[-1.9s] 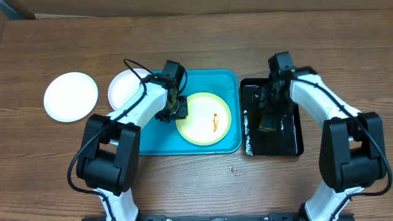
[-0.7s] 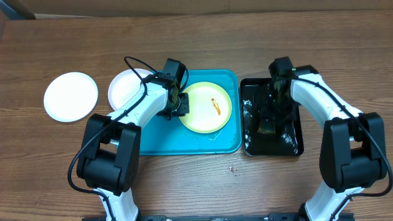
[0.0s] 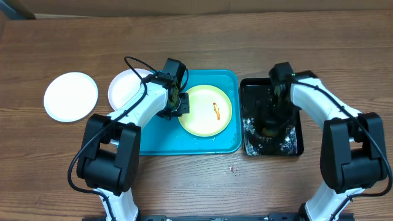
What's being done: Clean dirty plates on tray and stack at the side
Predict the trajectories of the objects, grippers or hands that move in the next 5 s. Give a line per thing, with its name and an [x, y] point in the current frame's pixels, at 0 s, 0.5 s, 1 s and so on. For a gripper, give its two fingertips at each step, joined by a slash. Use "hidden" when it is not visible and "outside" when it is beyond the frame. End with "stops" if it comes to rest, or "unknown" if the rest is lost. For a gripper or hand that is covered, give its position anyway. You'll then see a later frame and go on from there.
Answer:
green and yellow sponge: [270, 125] [270, 115] [273, 110] [270, 106] [267, 106] [225, 101] [215, 105] [216, 110] [215, 110] [219, 109] [218, 108]
robot's left gripper: [178, 112]/[178, 112] [175, 110]/[179, 109] [170, 117]/[179, 116] [176, 117]/[177, 117] stops
robot's right gripper: [270, 125]/[271, 126] [269, 117]/[270, 117] [275, 112]/[275, 112] [273, 108]/[273, 108] [272, 108]/[272, 108] [227, 103]/[227, 103] [220, 101]/[220, 101] [222, 111]/[222, 111] [213, 114]/[220, 112] [215, 111]/[227, 109] [221, 108]/[221, 108]

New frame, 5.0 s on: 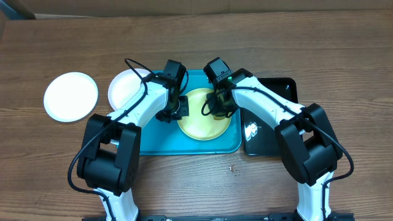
green and yellow sponge: [218, 108] [216, 108] [219, 104] [229, 91] [221, 96] [206, 108] [197, 114] [197, 111] [197, 110] [209, 100] [190, 110]
robot's right gripper: [220, 108]/[221, 108] [220, 108]/[220, 108] [209, 118]/[209, 118] [220, 91]/[220, 91] [245, 91]/[245, 91] [199, 114]/[199, 114] [197, 116]/[197, 116] [196, 114]/[196, 114] [198, 113]/[198, 113] [212, 101]/[212, 101] [187, 112]/[187, 112]

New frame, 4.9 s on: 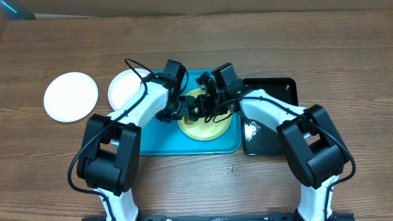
yellow plate: [204, 114] [204, 114] [204, 114] [204, 114] [202, 109] [202, 90] [221, 72] [258, 83] [264, 81] [199, 62] [103, 70]
green and yellow sponge: [190, 110] [192, 106] [225, 92] [257, 93] [275, 110] [276, 113] [276, 113] hidden [276, 113] stops
robot's left gripper: [178, 117]/[178, 117] [178, 117]/[178, 117] [177, 117]/[178, 117] [177, 117]/[178, 117] [176, 113]/[176, 113] [172, 85]/[172, 85] [194, 66]/[194, 66] [245, 72]/[245, 72] [253, 64]/[253, 64] [186, 58]/[186, 58] [63, 90]/[63, 90]
robot's right gripper: [189, 112]/[189, 112] [194, 109]/[194, 109] [212, 98]/[212, 98] [270, 96]/[270, 96] [272, 110]/[284, 112] [287, 70]/[313, 79] [319, 66]/[346, 82] stops

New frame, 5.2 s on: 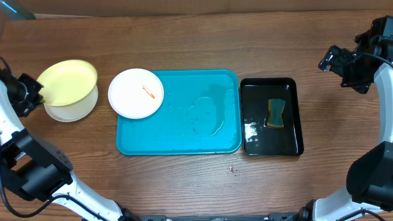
yellow plate: [67, 83] [53, 87] [69, 96] stops
pinkish white plate: [136, 93] [136, 93] [136, 93] [136, 93] [136, 93] [156, 97] [176, 100] [183, 101] stops
robot's left gripper: [43, 102]/[43, 102] [30, 105]/[30, 105] [34, 114]/[47, 98] [82, 91]/[93, 82] [101, 87]/[116, 82] [116, 97]/[116, 97] [146, 103]/[147, 102] [157, 107]/[169, 106] [151, 108]/[164, 107] [156, 111]/[168, 110] [155, 112]/[168, 110]
robot's right gripper: [320, 66]/[346, 81] [320, 66]/[346, 81] [320, 66]/[346, 81] [320, 66]/[346, 81] [320, 66]/[346, 81] [320, 66]/[346, 81] [320, 66]/[346, 81] [320, 65]/[347, 81] [322, 43]/[347, 58] [284, 80]/[297, 85] [271, 118]/[271, 118]

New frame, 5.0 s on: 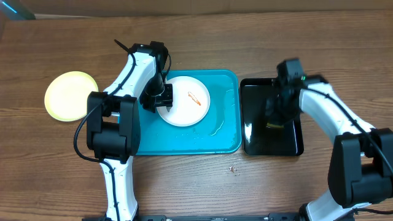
pinkish white plate: [183, 101] [183, 101] [183, 101] [183, 101] [186, 101] [186, 101] [186, 101] [187, 102] [189, 104] [195, 107] [201, 109]
green and yellow sponge: [276, 113] [276, 114] [276, 115] [276, 115] [277, 115] [276, 112] [275, 110] [273, 108] [270, 107] [257, 98] [228, 97]
robot's left gripper: [155, 112]/[168, 110] [155, 111]/[168, 109] [154, 111]/[169, 109] [154, 111]/[169, 110] [159, 109]/[163, 109] [156, 109]/[165, 108] [158, 108]/[163, 108] [161, 105]/[161, 105] [162, 108]/[162, 108] [170, 109]/[170, 109] [176, 109]/[176, 109]
robot's right gripper: [271, 118]/[271, 118] [273, 101]/[274, 101] [271, 110]/[275, 110] [275, 105]/[287, 106] [269, 121]/[280, 123] [263, 120]/[280, 123] [272, 117]/[272, 117] [276, 111]/[276, 111] [275, 111]/[276, 111] [259, 96]/[259, 96] [223, 98]/[223, 98]

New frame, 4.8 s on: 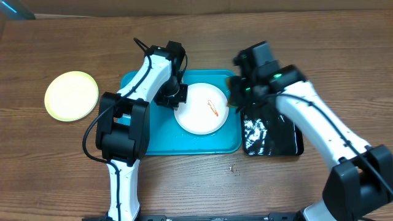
pinkish white plate: [201, 109] [201, 109] [201, 109] [201, 109] [201, 109] [201, 109] [201, 109] [199, 107] [202, 81] [235, 69] [262, 75]
green and yellow sponge: [234, 91] [220, 104] [221, 106] [214, 101] [219, 96] [263, 103] [265, 112] [265, 112] [265, 112] [265, 112] hidden
robot's left gripper: [176, 109]/[176, 109] [176, 109]/[176, 109] [176, 109]/[176, 109] [176, 109]/[176, 109] [176, 109]/[176, 109] [172, 109]/[180, 109] [172, 108]/[181, 108] [175, 109]/[176, 109] [170, 76]/[170, 76] [213, 62]/[213, 62] [256, 77]/[256, 77]
robot's right gripper: [232, 93]/[232, 93] [223, 103]/[223, 103] [218, 106]/[218, 106] [208, 110]/[208, 110] [217, 86]/[217, 86] [263, 102]/[263, 102] [260, 111]/[274, 112] [304, 71]/[331, 83] [326, 73]/[353, 88] stops

